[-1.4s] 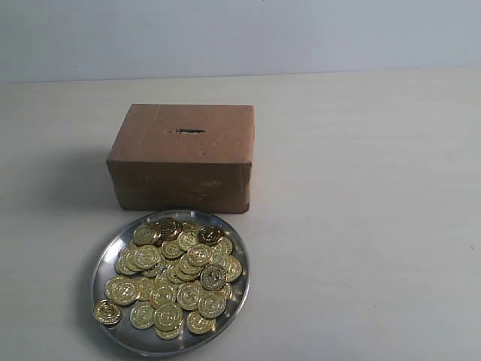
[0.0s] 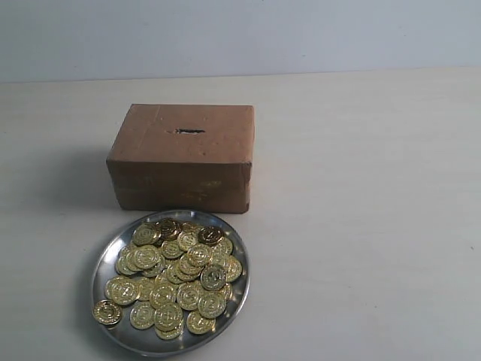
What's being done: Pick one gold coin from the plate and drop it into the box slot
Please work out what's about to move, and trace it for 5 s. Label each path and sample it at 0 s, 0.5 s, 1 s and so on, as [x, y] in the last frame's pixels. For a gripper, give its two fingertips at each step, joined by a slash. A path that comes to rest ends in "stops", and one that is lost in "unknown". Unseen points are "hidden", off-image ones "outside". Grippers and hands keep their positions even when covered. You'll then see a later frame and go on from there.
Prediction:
robot's left gripper: outside [132, 201]/[132, 201] [133, 227]/[133, 227] [142, 238]/[144, 271] [146, 241]/[125, 284] [164, 234]/[129, 269] [168, 233]/[133, 265] [161, 243]/[135, 267] [165, 242]/[131, 272] [163, 248]/[127, 275] [174, 231]/[140, 258]
robot's right gripper: outside [414, 170]/[414, 170] [393, 167]/[393, 167] stops

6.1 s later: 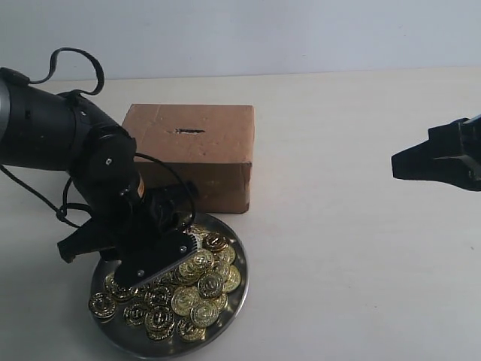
gold coin: hidden hidden hidden hidden hidden hidden hidden [153, 205] [163, 200] [172, 195] [182, 190]
robot's left gripper: [171, 237]/[134, 256] [175, 241]/[137, 259] [177, 246]/[140, 263] [177, 247]/[139, 264] [173, 249]/[143, 262] [174, 236]/[145, 252] [168, 185]/[148, 214] [158, 186]/[145, 222] [167, 183]/[156, 224] [176, 176]/[168, 217] [147, 128]/[136, 209]
robot's right gripper: [391, 168]/[391, 168] [391, 168]/[391, 168] [391, 168]/[391, 168] [391, 168]/[391, 168] [391, 168]/[391, 168] [391, 168]/[391, 168] [365, 160]/[366, 160] [255, 201]/[256, 201] [145, 191]/[185, 200] [165, 191]/[169, 192] [175, 185]/[176, 186]

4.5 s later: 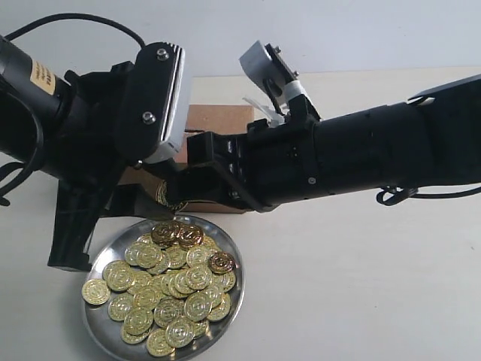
gold coin: [172, 195] [182, 190] [191, 70] [189, 101] [189, 120] hidden hidden hidden hidden hidden hidden
robot's left gripper: [176, 176]/[168, 217] [147, 128]/[136, 209] [37, 229]/[37, 233] [14, 290]/[14, 291] [13, 290]/[13, 291] [13, 290]/[13, 291] [19, 283]/[19, 283] [20, 154]/[20, 155] outside [10, 218]/[11, 218] [6, 216]/[6, 216]
robot's right gripper: [165, 191]/[169, 192] [175, 185]/[176, 186] [186, 67]/[186, 66] [185, 113]/[185, 112] [183, 125]/[183, 124] [182, 126]/[183, 123] [181, 113]/[184, 109] outside outside [445, 148]/[446, 148] outside

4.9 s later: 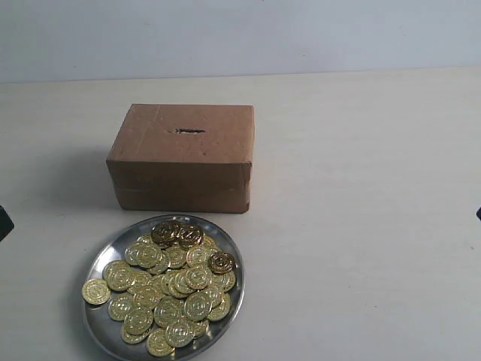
robot's left gripper: [5, 215]/[6, 216] [18, 238]/[19, 238] [19, 239]/[19, 239] [19, 239]/[19, 239] [19, 239]/[19, 239] [19, 239]/[19, 239] [19, 239]/[19, 239] [19, 240]/[19, 240] [19, 240]/[19, 240] [0, 226]/[1, 226] outside
robot's right gripper: [479, 207]/[479, 207] outside outside outside outside outside outside stops

